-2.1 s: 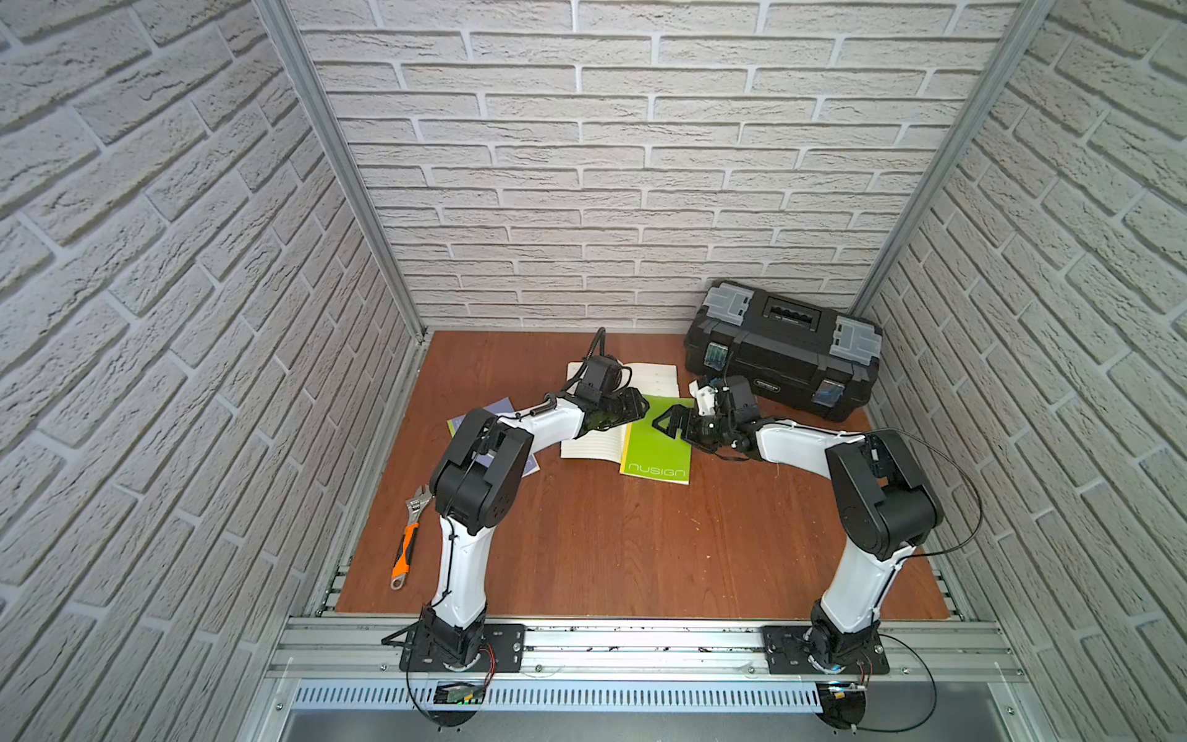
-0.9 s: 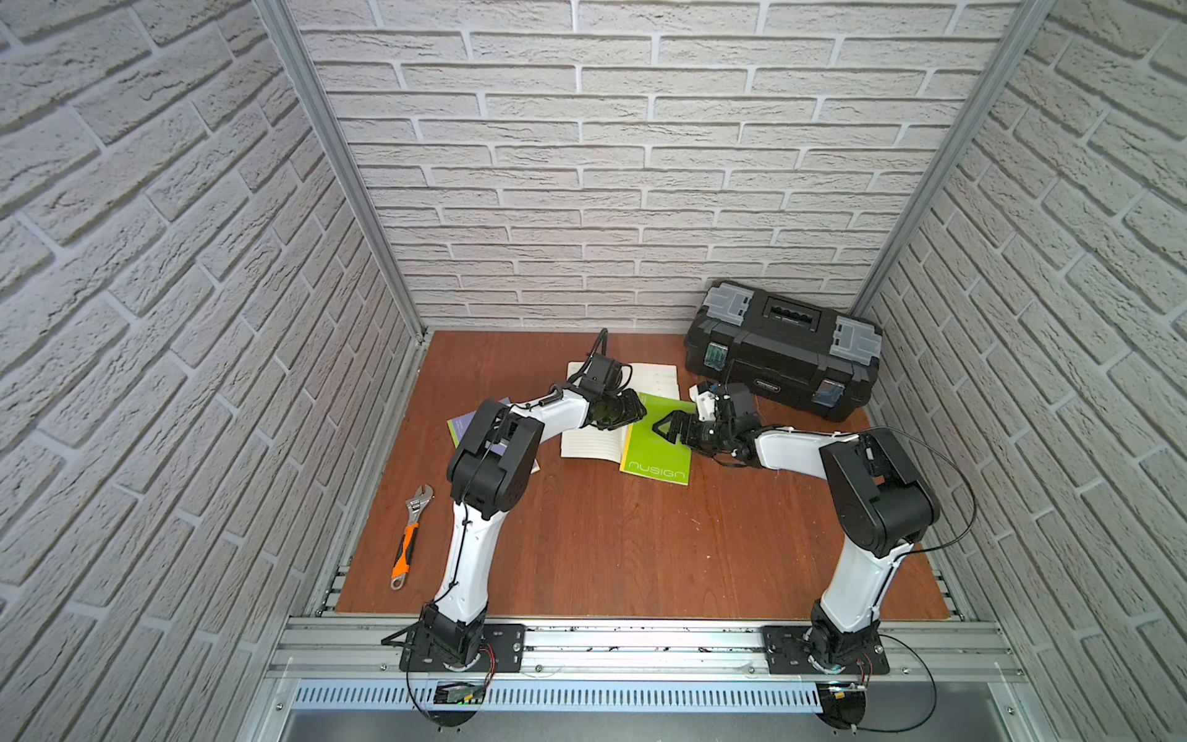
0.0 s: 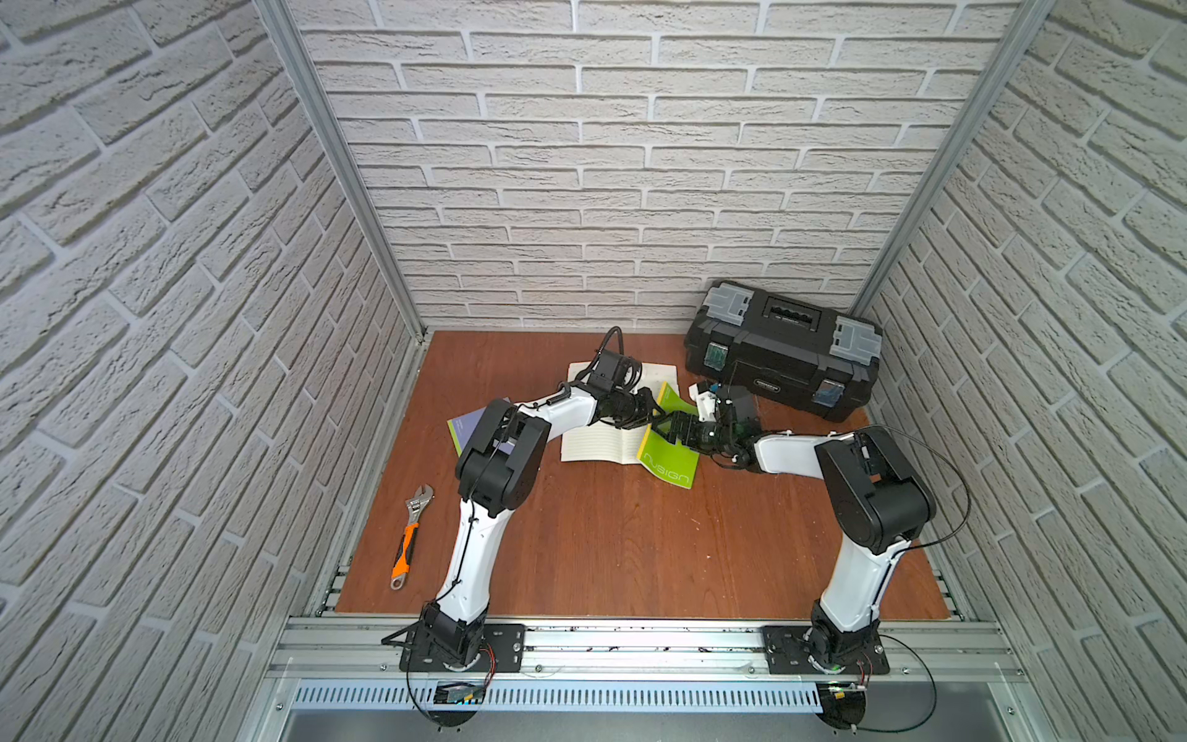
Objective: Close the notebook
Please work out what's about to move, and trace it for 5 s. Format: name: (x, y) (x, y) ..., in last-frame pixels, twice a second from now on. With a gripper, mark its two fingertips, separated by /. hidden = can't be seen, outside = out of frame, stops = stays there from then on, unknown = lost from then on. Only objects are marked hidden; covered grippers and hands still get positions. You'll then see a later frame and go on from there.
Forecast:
green notebook: (670, 436) (677, 451) (681, 429) (636, 410) (555, 408) (517, 417) (505, 413) (501, 418) (501, 432) (495, 438) (495, 447)
robot's left gripper: (664, 419)/(668, 417) (667, 432)/(669, 432) (675, 405)/(677, 404) (617, 394)/(619, 393) (533, 394)/(535, 393) (495, 409)/(496, 408) (479, 403)/(480, 402) (478, 415)/(479, 413) (477, 428)/(478, 427) (471, 431)/(472, 429) (453, 448)/(462, 439)
robot's right gripper: (653, 426)/(677, 436) (658, 428)/(684, 438) (689, 420)/(718, 425) (695, 449)/(726, 456) (690, 456)/(719, 464) (688, 464)/(718, 473) stops

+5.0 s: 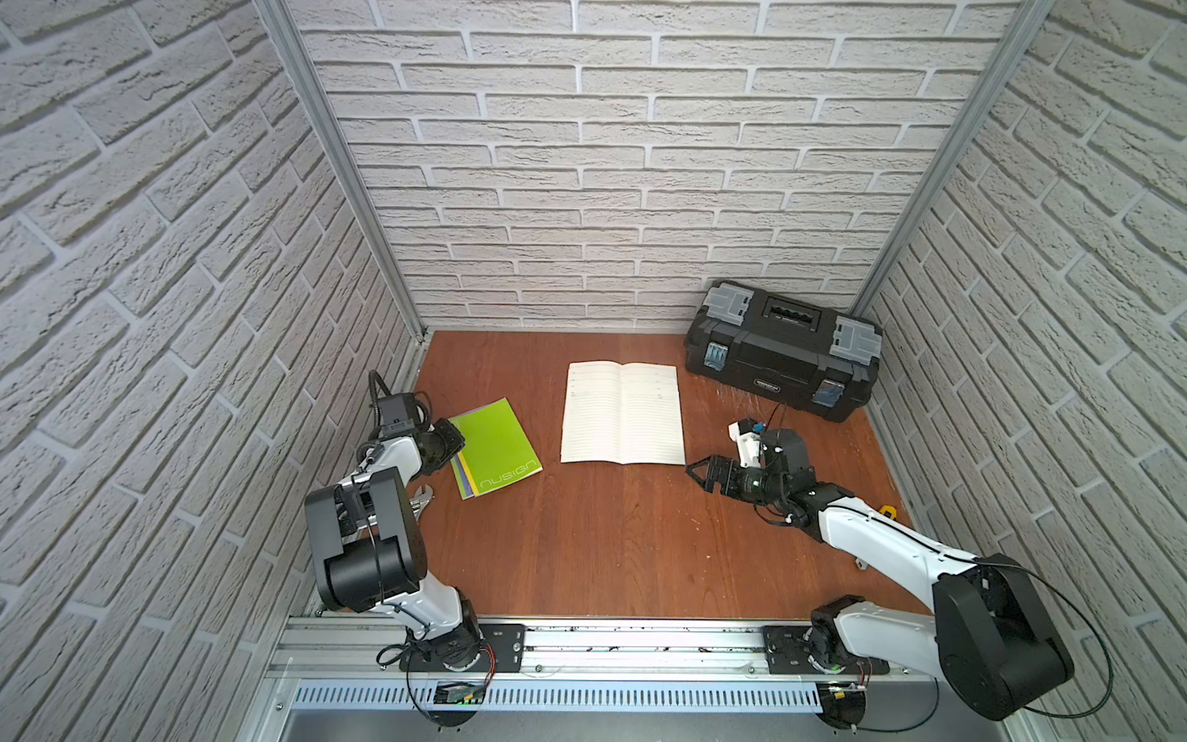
robot's left gripper: (453, 448)/(462, 439) (458, 436)/(475, 424) (483, 457)/(499, 445) (501, 422)/(518, 412) (543, 466)/(555, 451) (562, 460)/(569, 445) (576, 459)/(581, 444) (589, 465)/(592, 451) (593, 465)/(597, 452) (596, 457)/(600, 445) (600, 443)/(606, 433)
robot's right gripper: (687, 469)/(716, 478) (687, 472)/(716, 480) (686, 470)/(715, 480) (681, 453)/(710, 461) (657, 437)/(682, 447) (645, 434)/(669, 446) stops

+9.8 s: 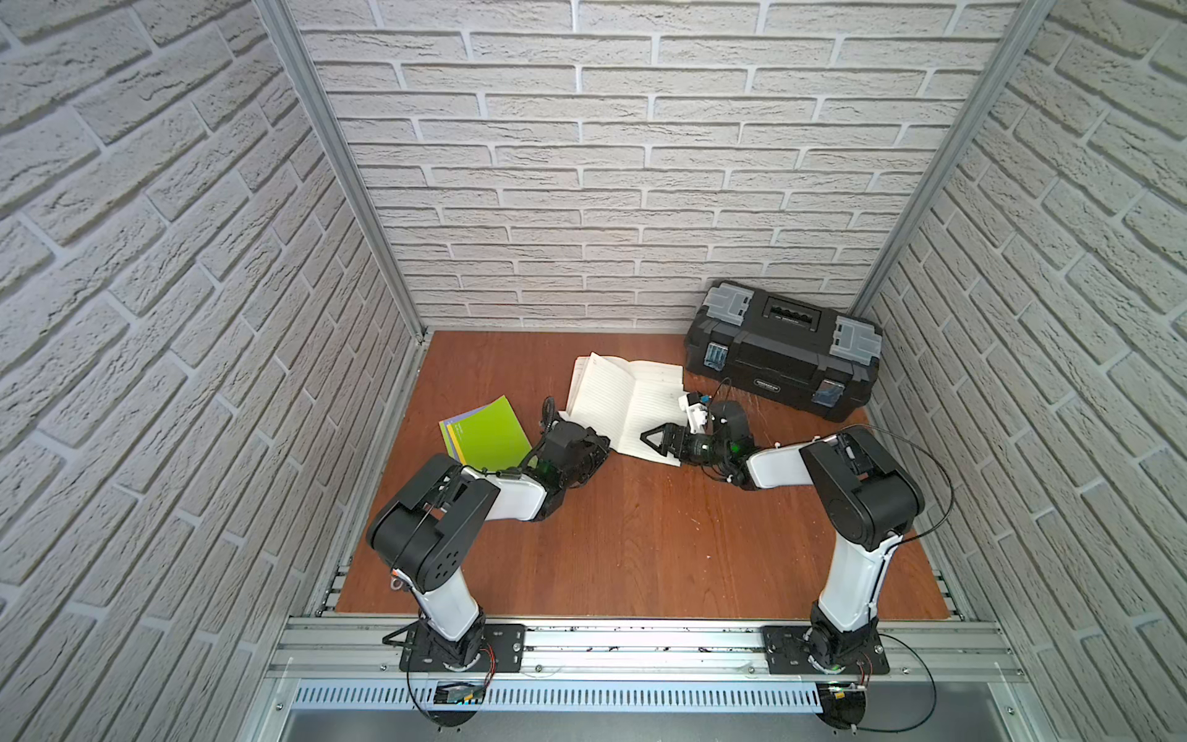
robot's left gripper: (607, 440)/(608, 440) (607, 445)/(616, 437) (575, 401)/(590, 393) (568, 449)/(582, 440) (571, 452)/(584, 443) (574, 449)/(586, 439) (575, 459)/(586, 448) (579, 452)/(589, 440) stops

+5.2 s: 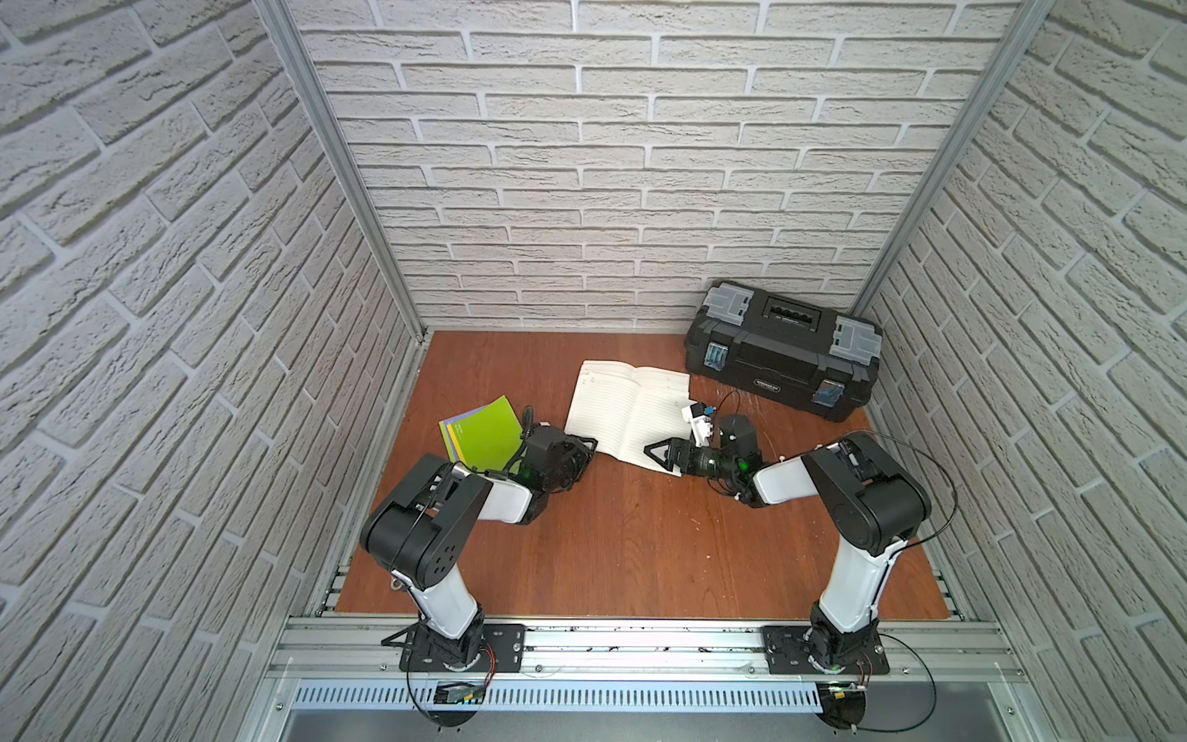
white notebook with orange-trimmed cover: (629, 416) (629, 416) (629, 416) (629, 416) (628, 415) (627, 414) (627, 414) (641, 423) (664, 453) (682, 510) (675, 519)
robot's left gripper: (590, 454)/(596, 442) (592, 449)/(597, 436) (590, 451)/(595, 438) (582, 447)/(586, 434) (578, 447)/(583, 434) (577, 443)/(580, 431) (586, 424)/(587, 421) (605, 429)/(605, 429) (622, 435)/(622, 435) (637, 486)/(638, 487) (631, 486)/(632, 486)
robot's right gripper: (645, 452)/(665, 457) (645, 452)/(665, 457) (645, 452)/(664, 457) (645, 452)/(664, 457) (644, 452)/(663, 456) (644, 452)/(663, 456) (644, 452)/(663, 456) (646, 454)/(665, 458) (675, 461)/(702, 466) (703, 485)/(734, 492) (712, 476)/(745, 485)

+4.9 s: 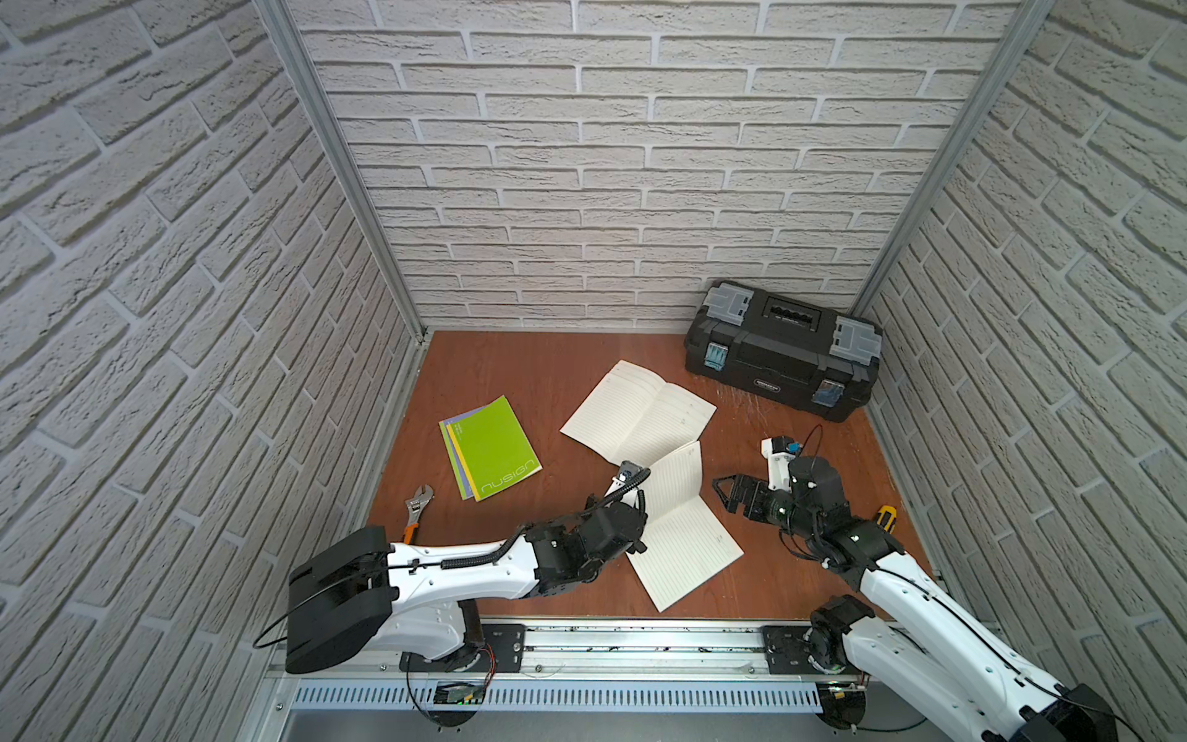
white notebook with orange-trimmed cover: (679, 525) (662, 497) (655, 489) (656, 488) (655, 487) (648, 482) (639, 476) (636, 473) (641, 473) (649, 481) (653, 484)
robot's left gripper: (633, 494)/(634, 494) (632, 472)/(633, 472) (635, 470)/(636, 470) (637, 472)/(637, 472) (645, 476)/(672, 493) (638, 484)/(661, 496) (658, 478)/(680, 492) (558, 435)/(561, 436) (551, 458)/(552, 458) (621, 466)/(621, 466) (647, 476)/(648, 476)
robot's right gripper: (714, 482)/(747, 490) (688, 497)/(717, 507) (659, 498)/(683, 507) (661, 496)/(688, 503) (661, 499)/(688, 506) (664, 500)/(693, 506) (661, 495)/(690, 502) stops

